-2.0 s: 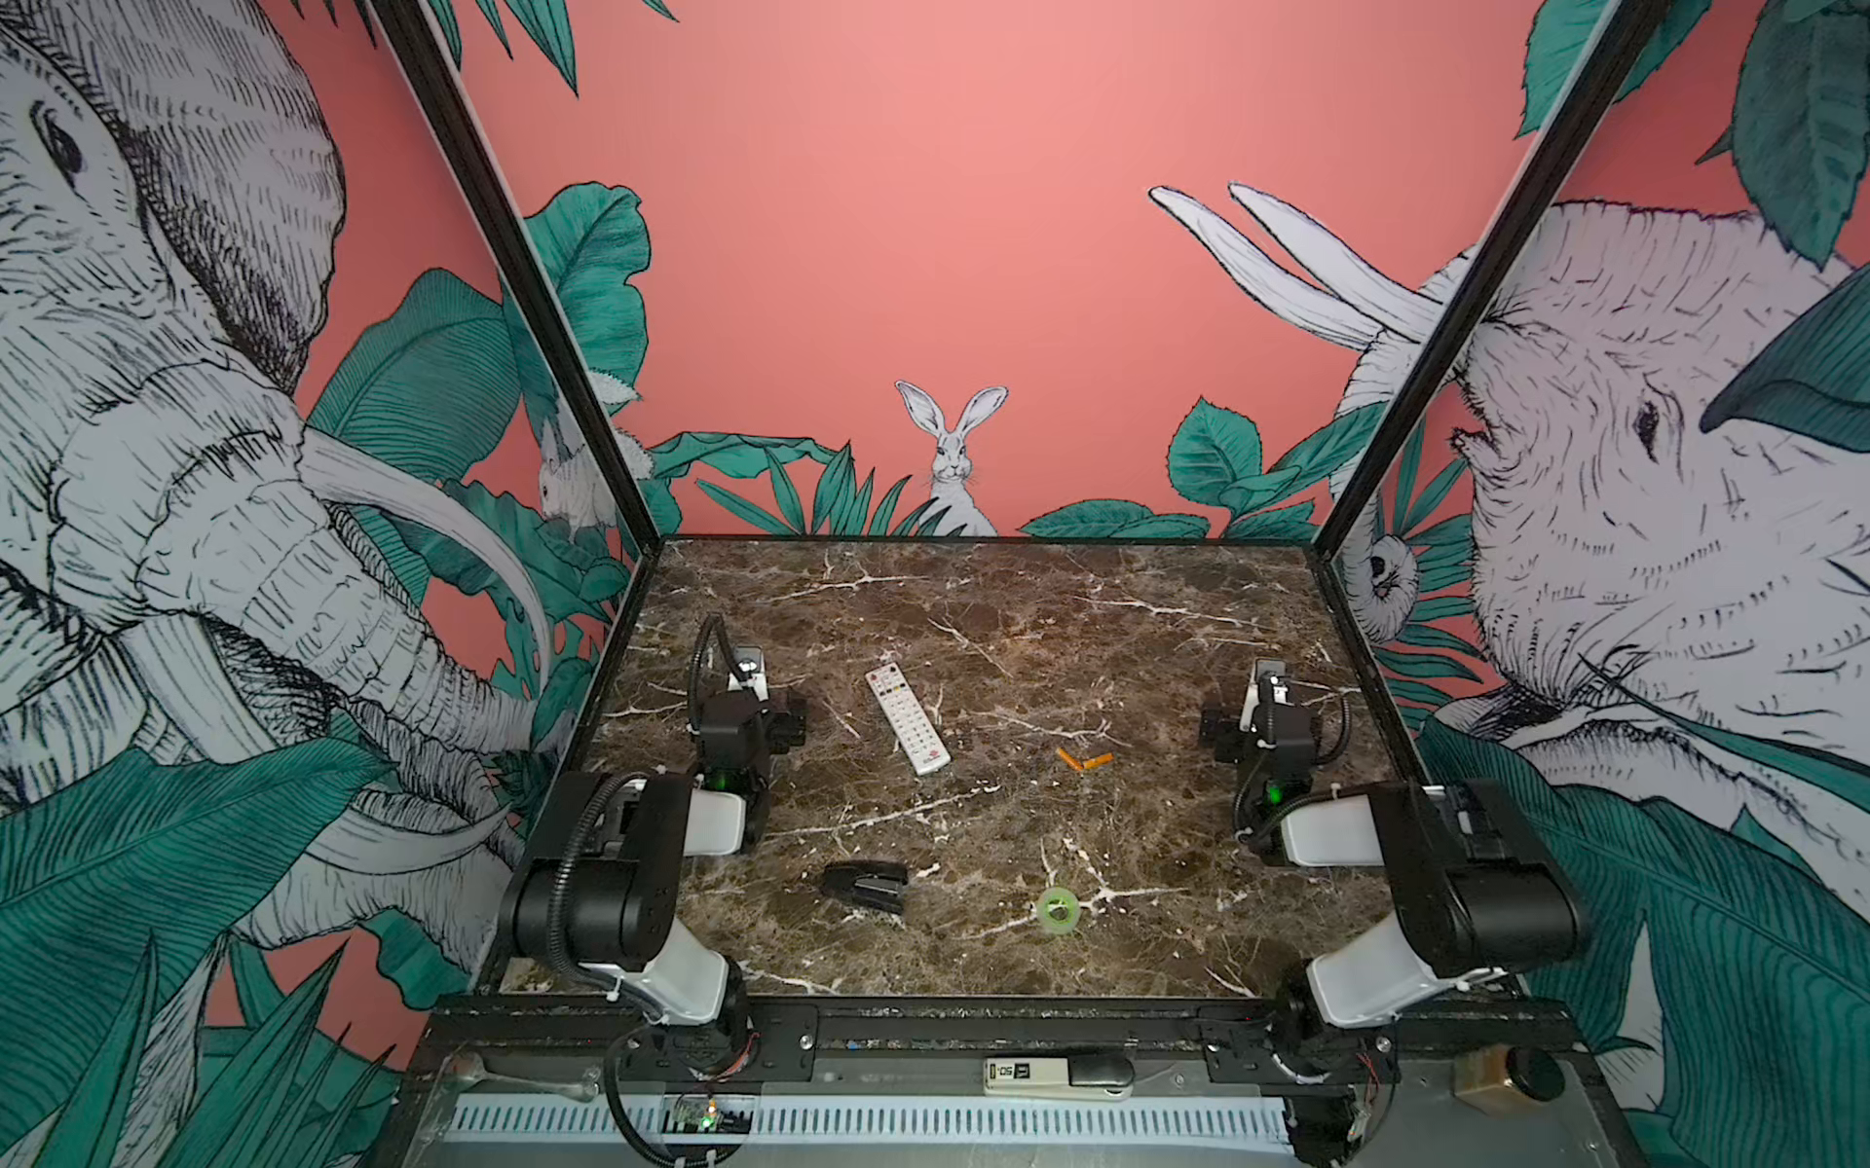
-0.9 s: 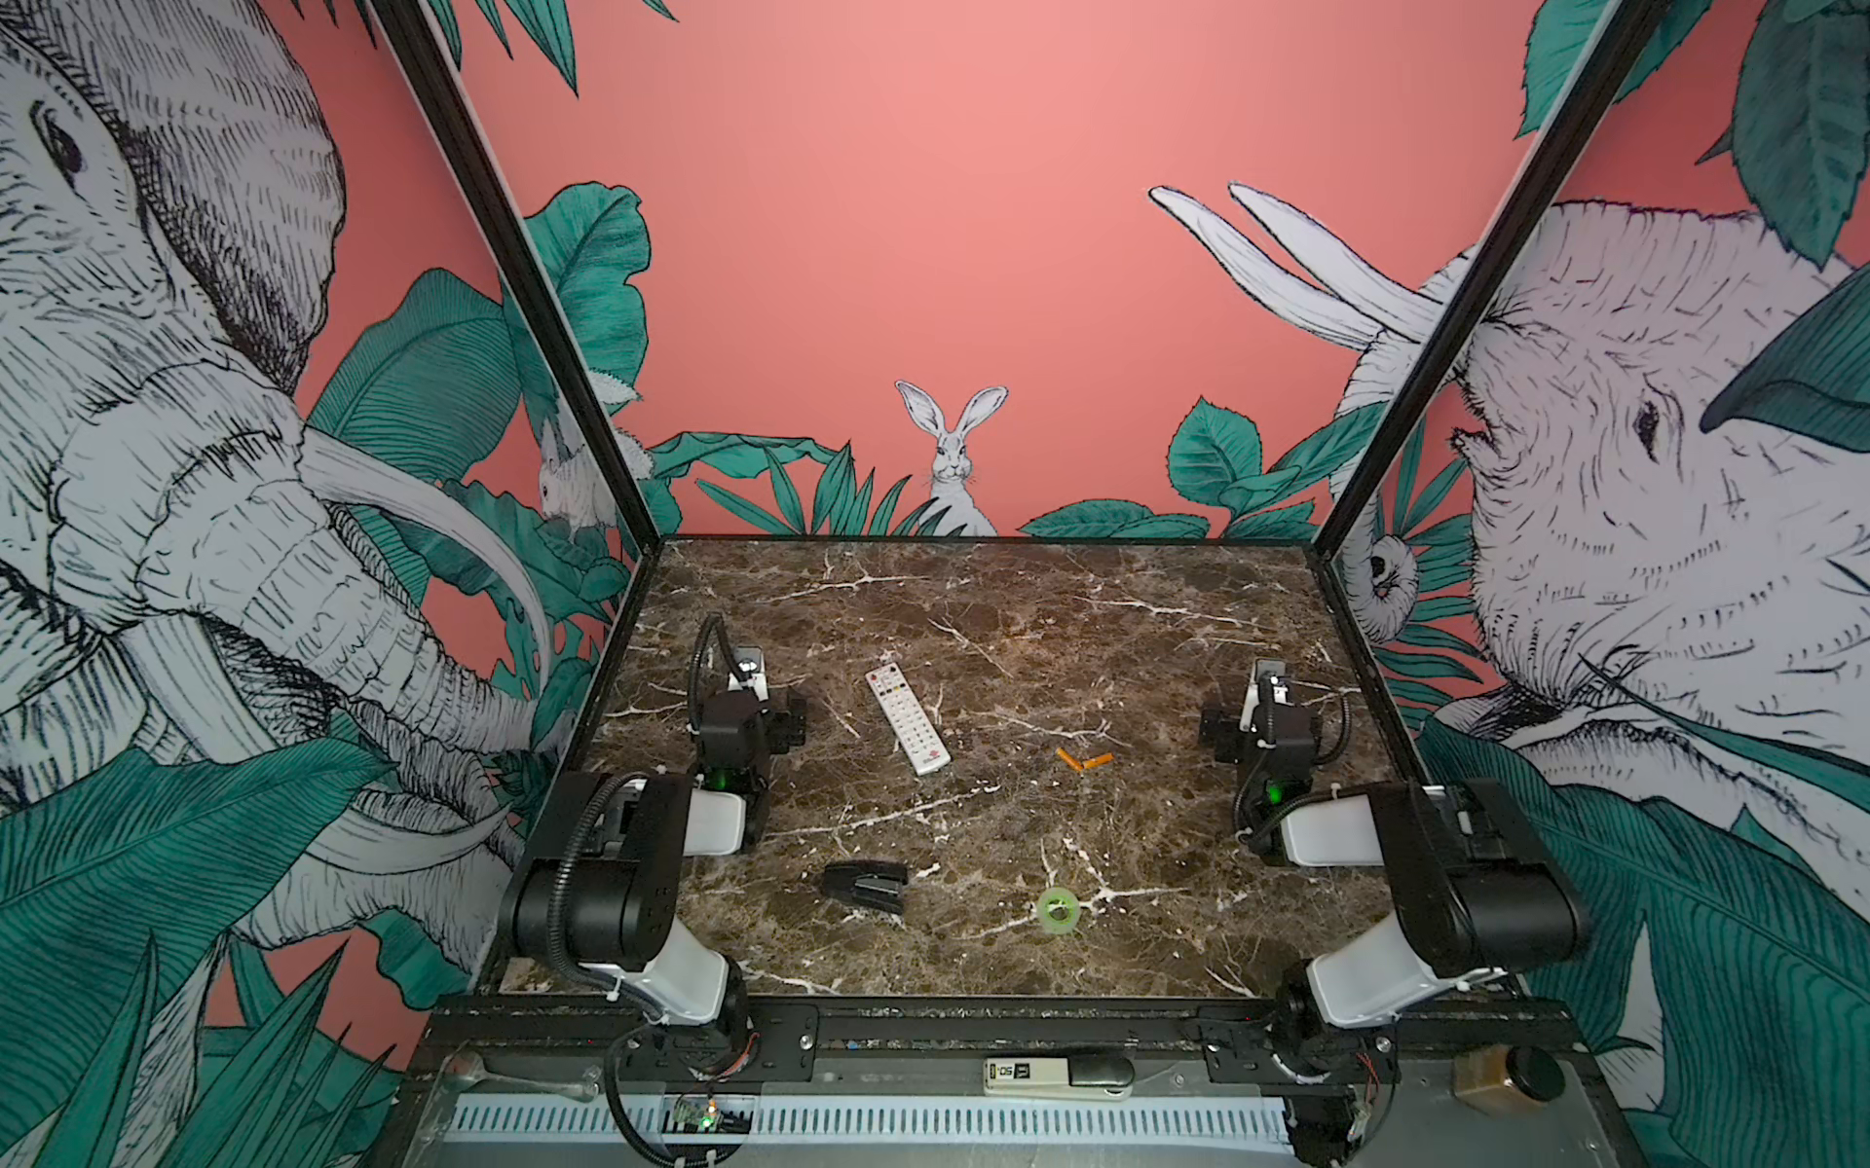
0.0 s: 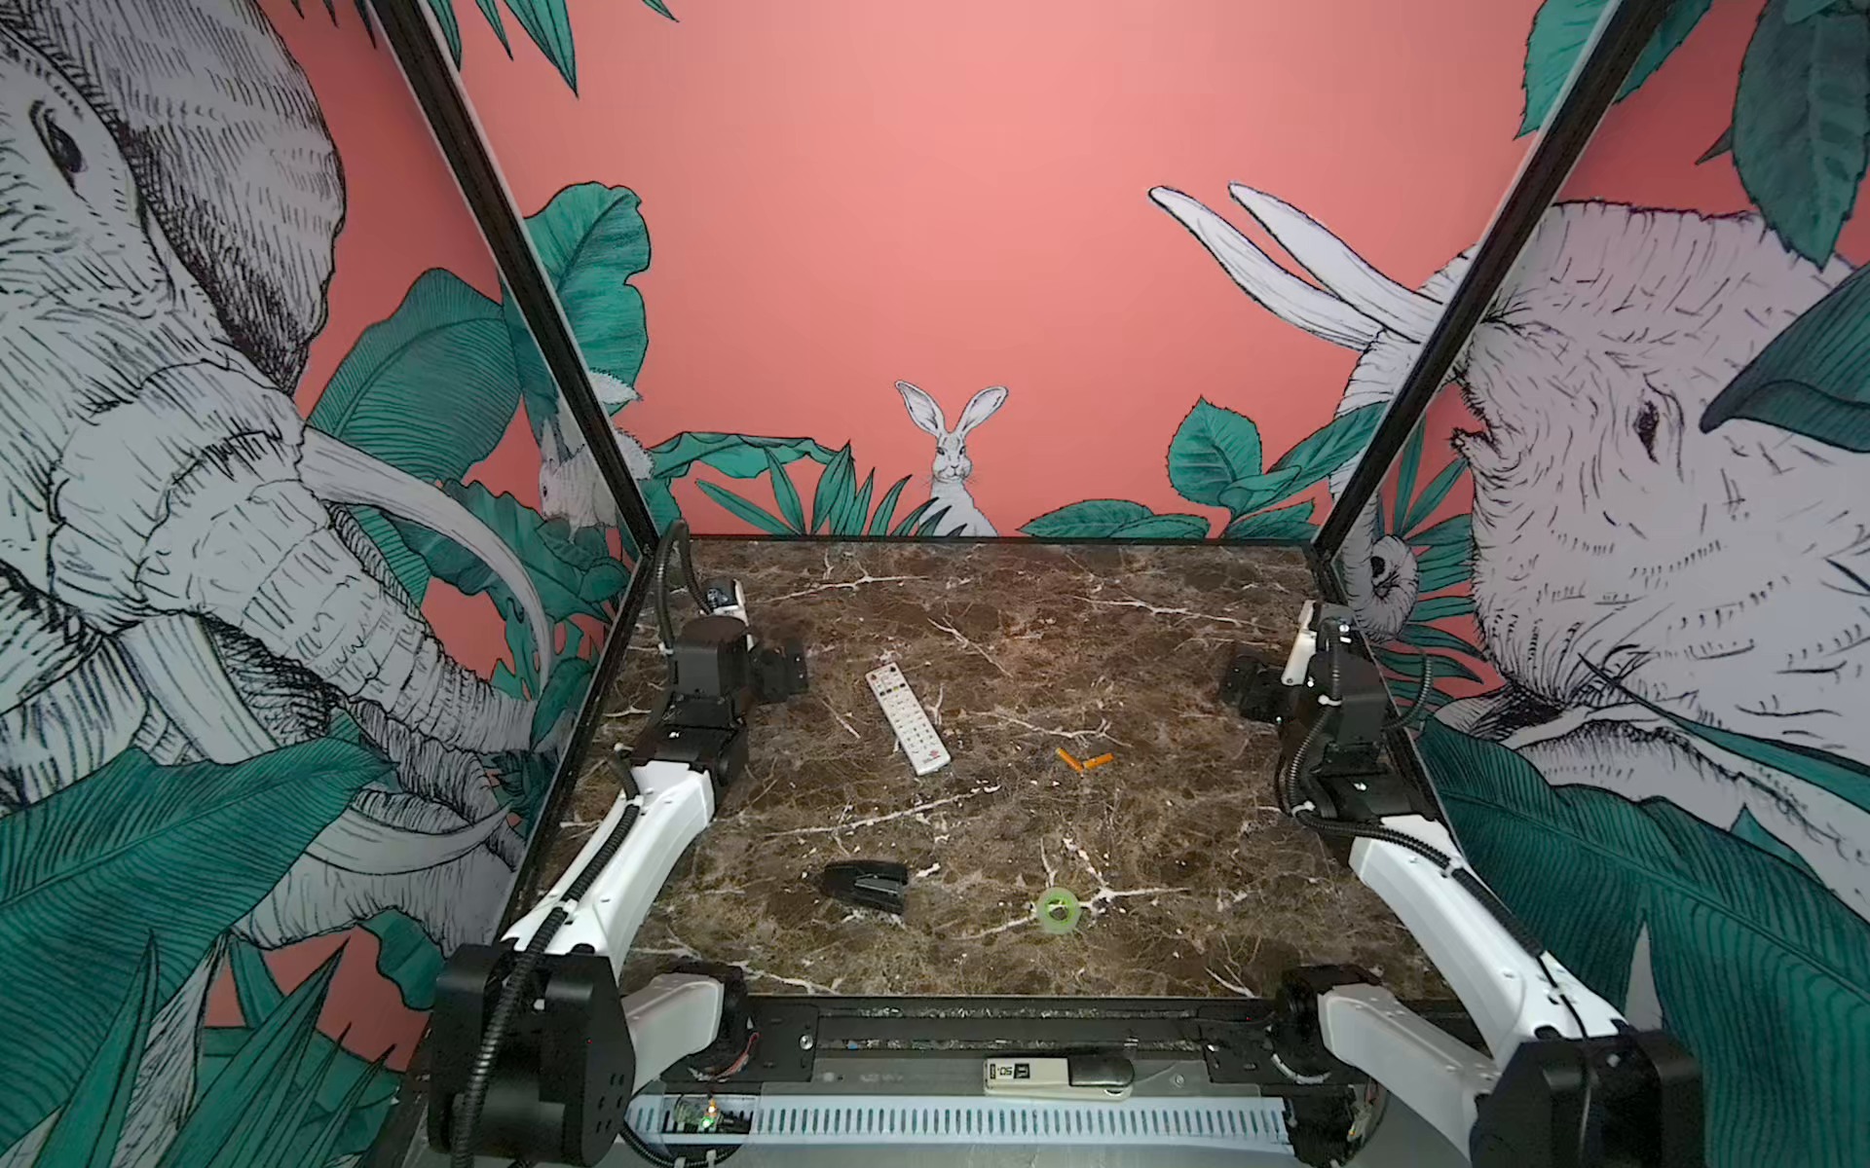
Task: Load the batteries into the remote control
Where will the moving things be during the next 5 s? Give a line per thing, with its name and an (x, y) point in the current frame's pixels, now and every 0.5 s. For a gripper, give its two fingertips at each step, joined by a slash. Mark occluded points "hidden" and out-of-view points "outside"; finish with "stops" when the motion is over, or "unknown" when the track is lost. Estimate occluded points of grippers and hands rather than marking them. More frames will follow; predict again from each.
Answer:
white remote control: (906, 718) (906, 718) (906, 718) (906, 718) (906, 718) (906, 718) (905, 718) (905, 709) (914, 679) (923, 648) (955, 632)
left gripper: (789, 648)/(804, 669) (894, 669)/(920, 686) (894, 689)/(938, 686) (889, 701)/(940, 693) (885, 707)/(940, 701) (882, 710)/(934, 704) (883, 709)/(930, 707) (888, 701)/(926, 700) (903, 672)/(938, 665) (917, 642)/(950, 631) (965, 624)/(975, 615)
right gripper: (1224, 680)/(1236, 660) (1137, 727)/(1148, 704) (1110, 742)/(1122, 715) (1110, 742)/(1120, 715) (1110, 741)/(1119, 715) (1111, 739)/(1120, 715) (1113, 739)/(1122, 715) (1109, 736)/(1121, 713) (1086, 720)/(1116, 701) (1063, 704)/(1110, 689) (1042, 690)/(1067, 661)

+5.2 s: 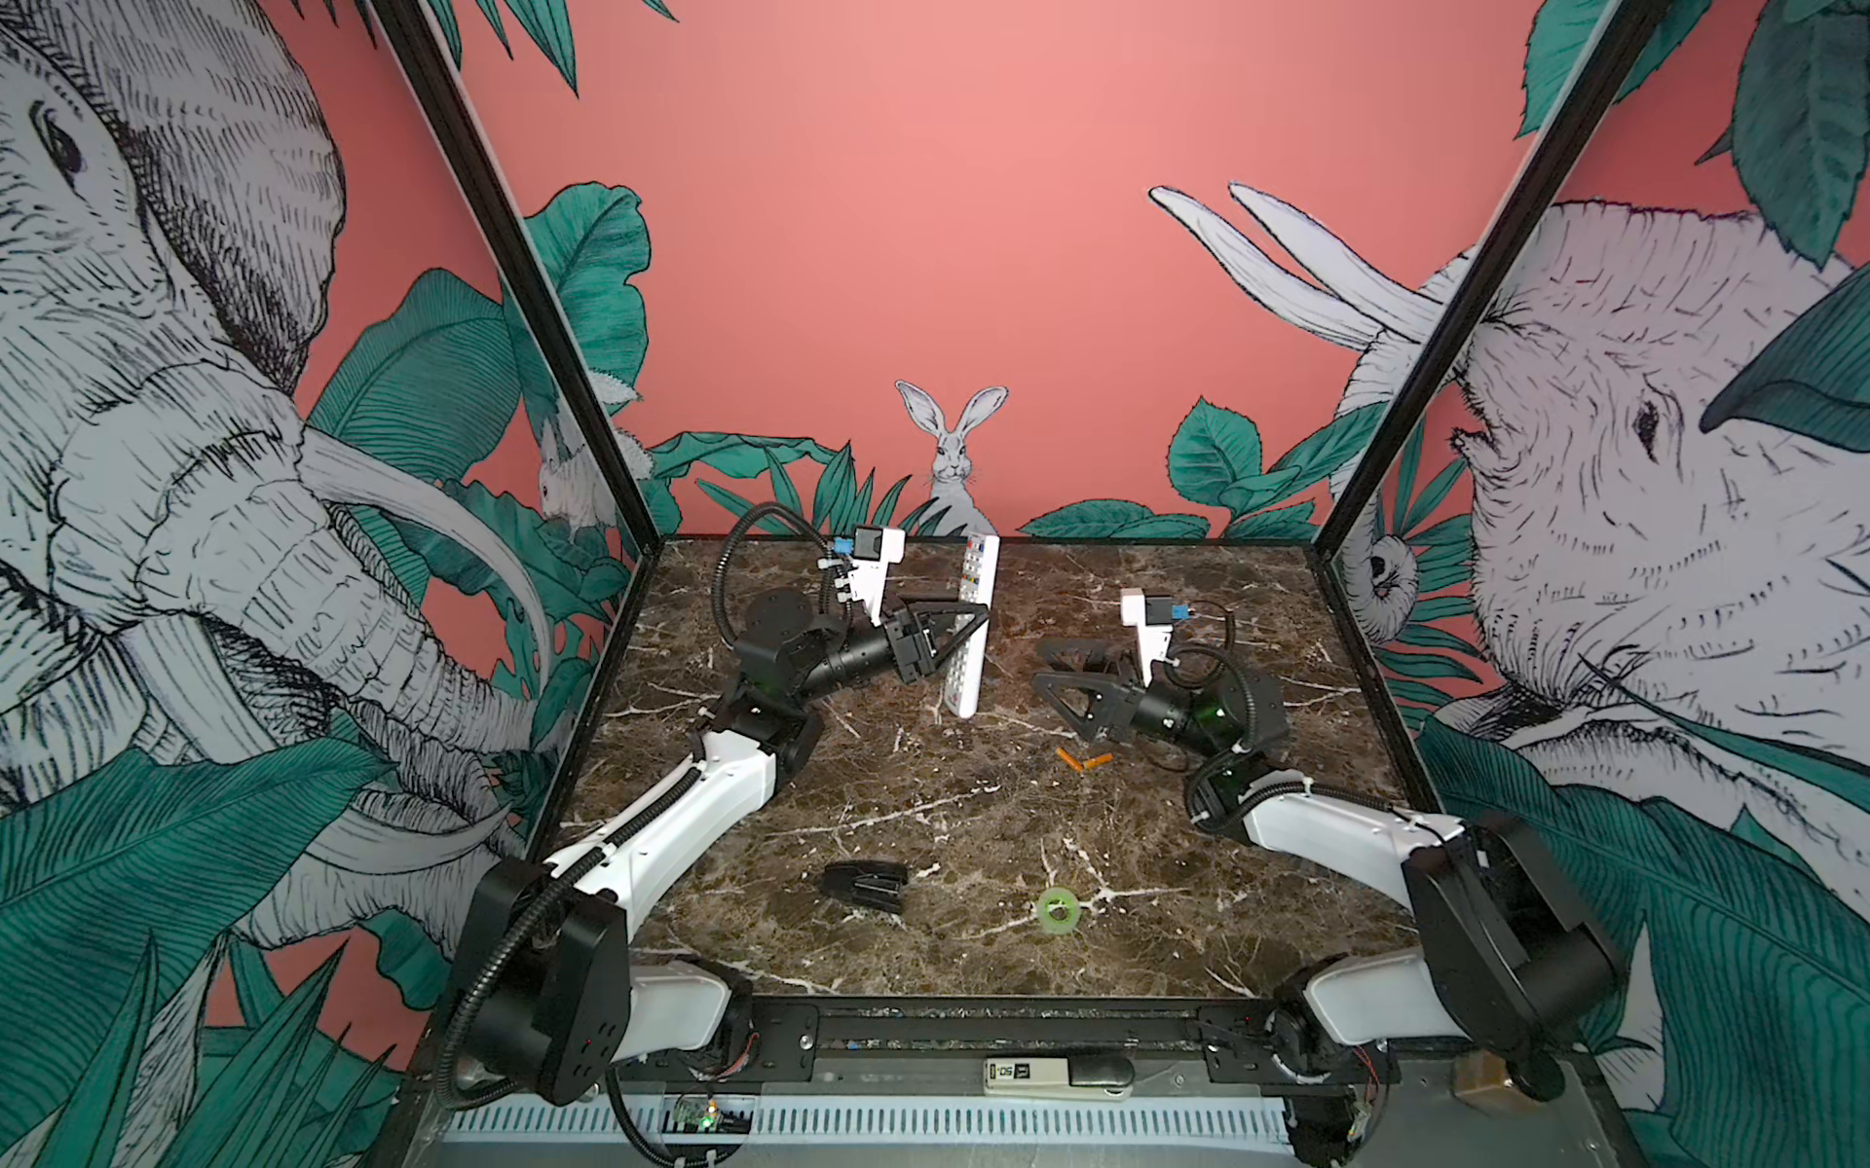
white remote control: (970, 625) (987, 629) (997, 633) (999, 631) (997, 635) (1006, 640) (1012, 645) (1013, 650) (1013, 655) (998, 684) (997, 701)
white battery cover: hidden hidden (993, 701) (993, 701) (991, 703) (1006, 702) (1015, 703) (1018, 706) (1019, 711) (1000, 742) (995, 761)
left gripper: (988, 616)/(988, 607) (1002, 620)/(1002, 611) (1012, 625)/(1011, 616) (1014, 625)/(1011, 616) (1008, 627)/(1009, 616) (1009, 624)/(1008, 614) (1015, 624)/(1010, 618) (1022, 628)/(1012, 626) (1028, 632)/(1013, 635) (1017, 657)/(1003, 664) (1020, 672)/(1003, 680)
right gripper: (1031, 683)/(1046, 648) (990, 683)/(1011, 651) (977, 696)/(1010, 665) (970, 701)/(1007, 674) (972, 703)/(1003, 683) (981, 702)/(1010, 688) (985, 709)/(1017, 697) (987, 721)/(1021, 708) (988, 738)/(1027, 722) (1004, 785)/(1048, 757) (995, 802)/(1039, 770)

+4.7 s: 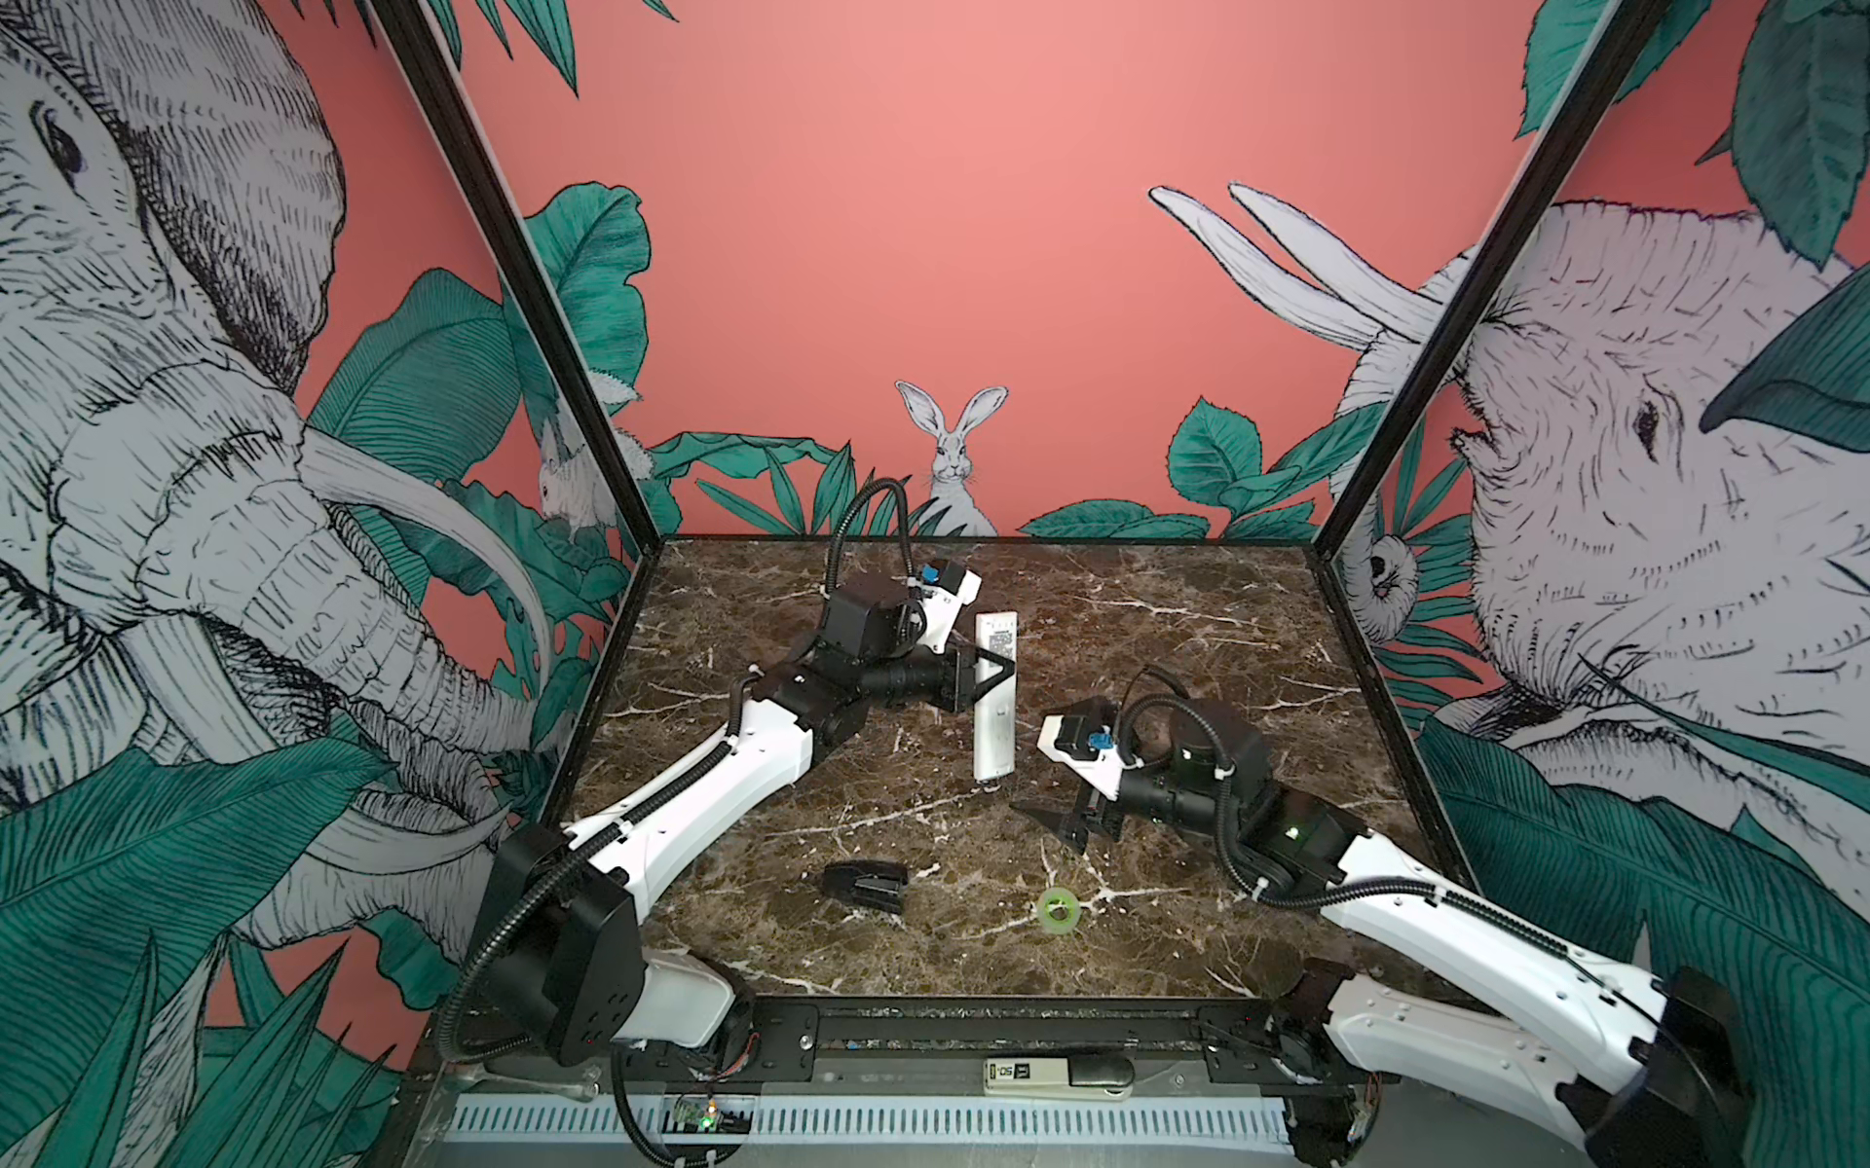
right gripper: (1011, 800)/(1055, 768) (988, 803)/(1031, 771) (979, 797)/(1023, 768) (979, 797)/(1023, 770) (979, 797)/(1023, 771) (981, 801)/(1024, 774) (986, 807)/(1025, 778) (988, 809)/(1026, 780) (985, 787)/(1018, 780) stops

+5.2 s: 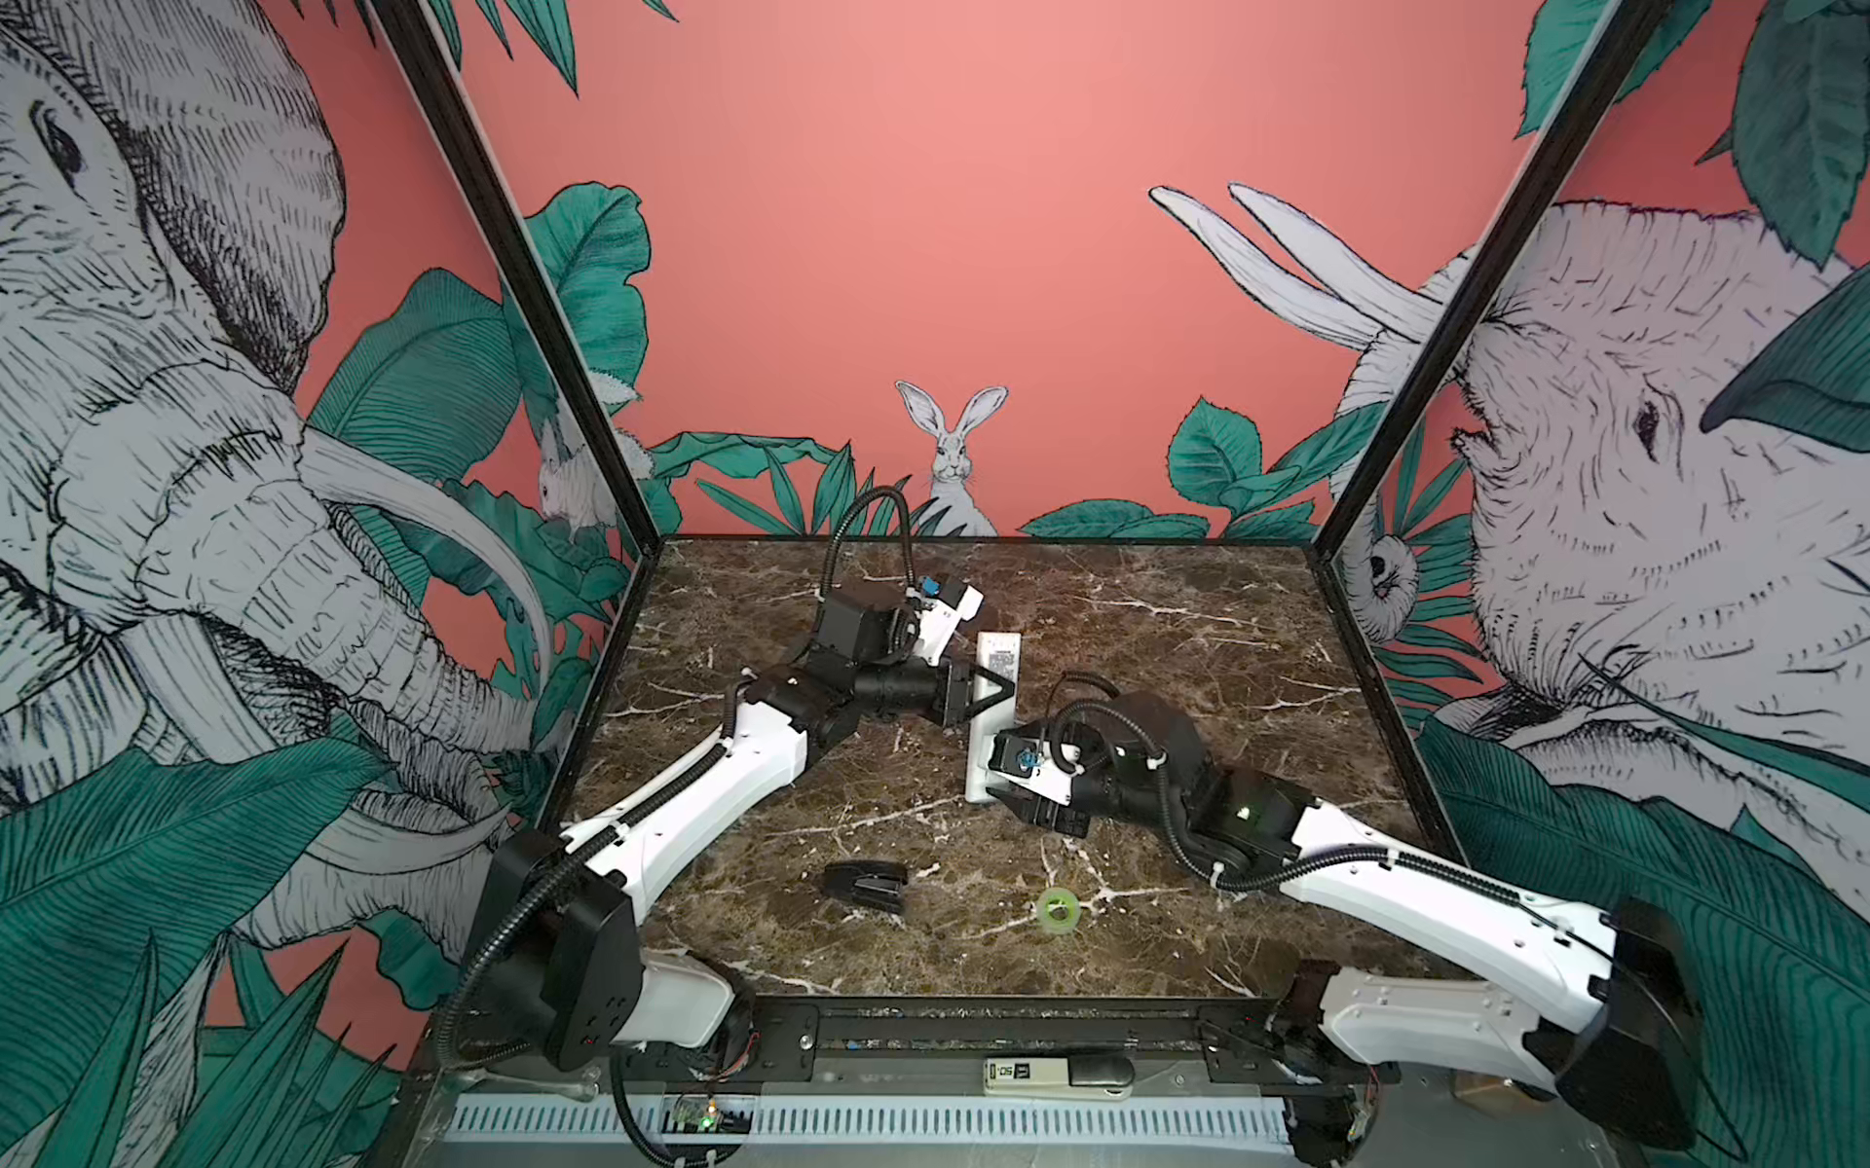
white remote control: (991, 718) (996, 707) (994, 704) (982, 696) (974, 692) (970, 692) (967, 692) (964, 692) stops
white battery cover: (985, 780) (991, 768) (991, 768) (987, 756) (984, 750) (982, 750) (979, 750) (976, 750) (976, 750) (980, 746) (986, 738)
left gripper: (1014, 686)/(999, 695) (1017, 677)/(1002, 686) (1011, 675)/(997, 683) (995, 665)/(981, 672) (986, 660)/(971, 666) (982, 660)/(967, 666) (979, 661)/(964, 667) (976, 663)/(962, 669) stops
right gripper: (982, 785)/(1008, 780) (982, 791)/(1011, 777) (979, 778)/(1008, 766) (988, 736)/(1016, 732) (985, 716)/(1012, 717) (968, 718)/(997, 721) stops

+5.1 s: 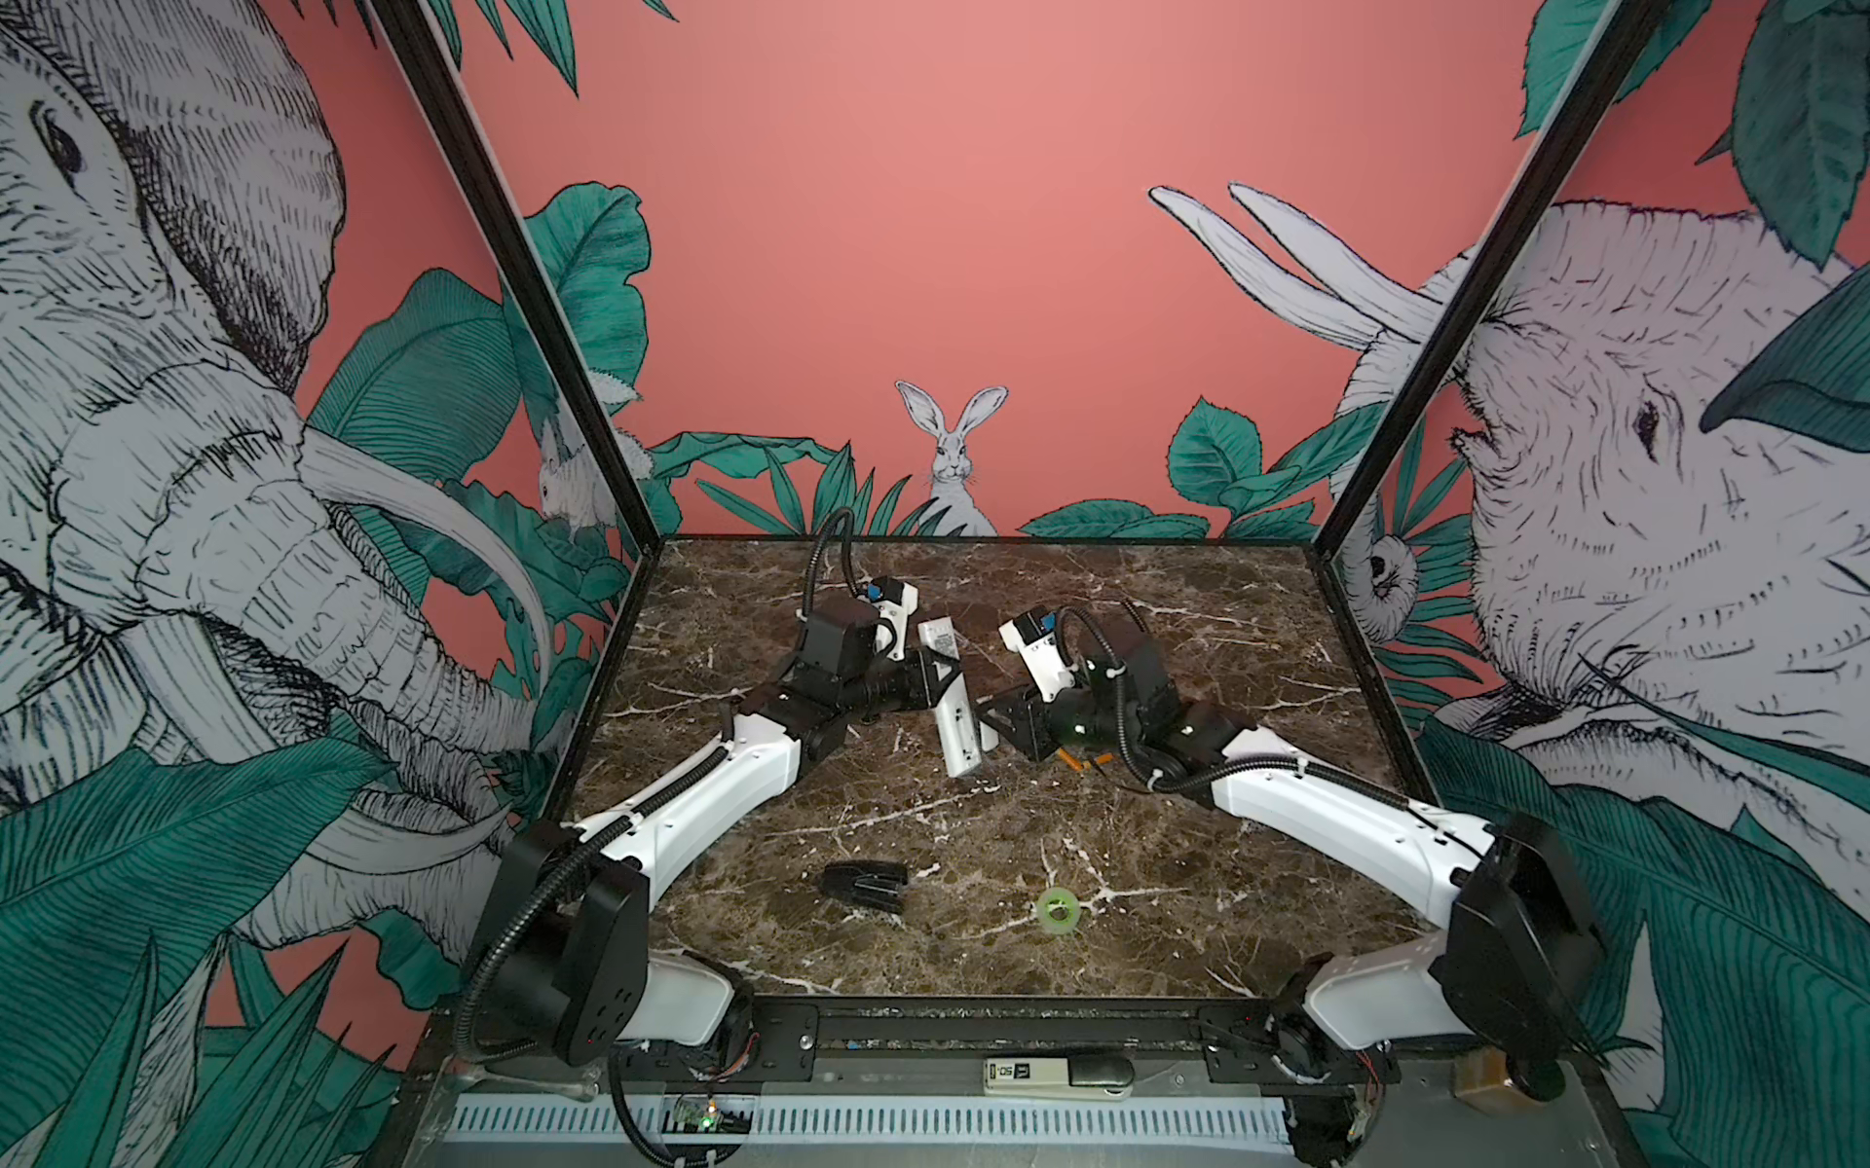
white battery cover: (988, 736) (1005, 756) (1012, 784) stops
right gripper: (973, 710)/(996, 715) (991, 736)/(1017, 733) (997, 771)/(1024, 765) (998, 783)/(1028, 776) (1007, 772)/(1040, 763) (1035, 749)/(1064, 740) (1054, 756)/(1080, 744) stops

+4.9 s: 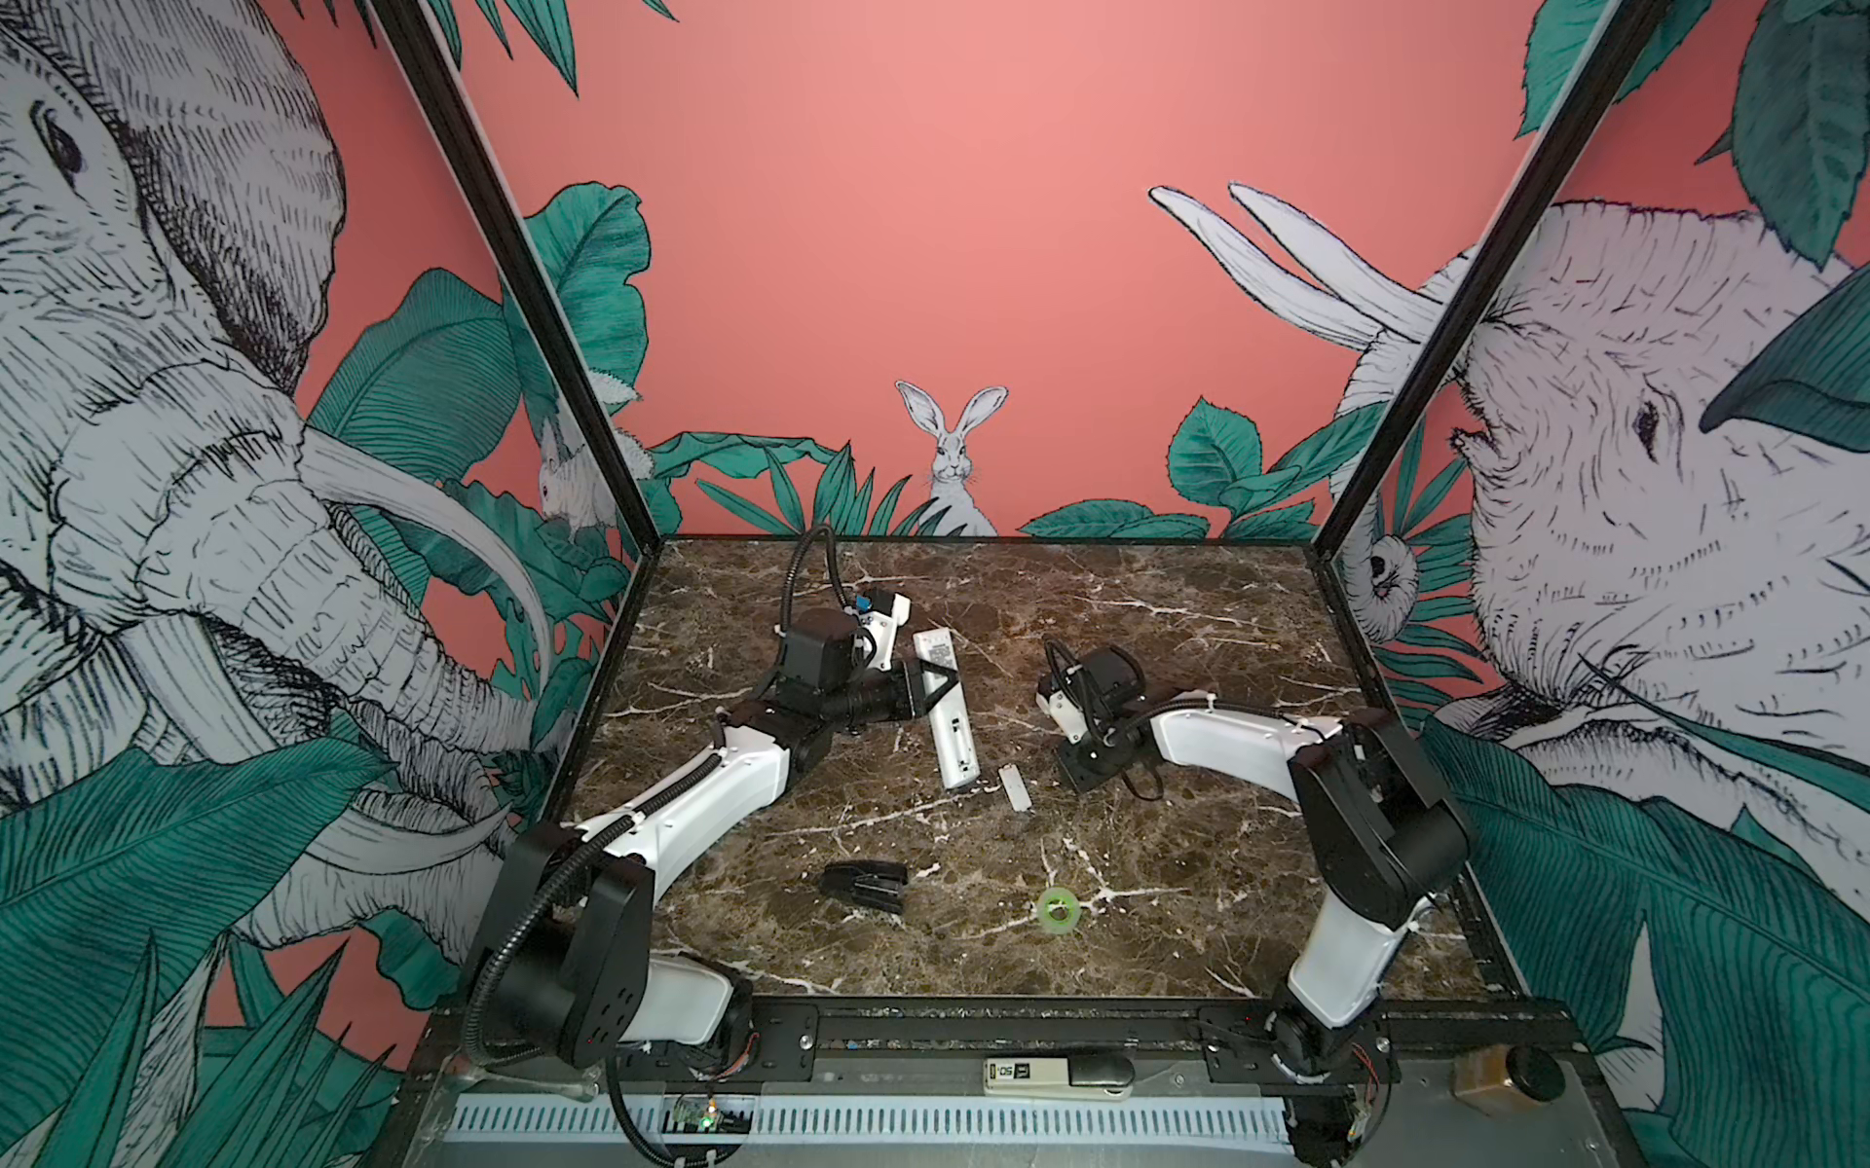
orange battery: hidden hidden hidden (1036, 725) (999, 733) (988, 748) (988, 751) stops
right gripper: (1061, 765)/(1075, 756) (1062, 763)/(1077, 755) (1064, 752)/(1078, 743) (1036, 734)/(1047, 725) (999, 742)/(1011, 733) (988, 757)/(999, 748) (987, 759)/(999, 750) (985, 759)/(996, 750) (984, 758)/(996, 750) (979, 753)/(997, 744) (982, 742)/(1002, 733)

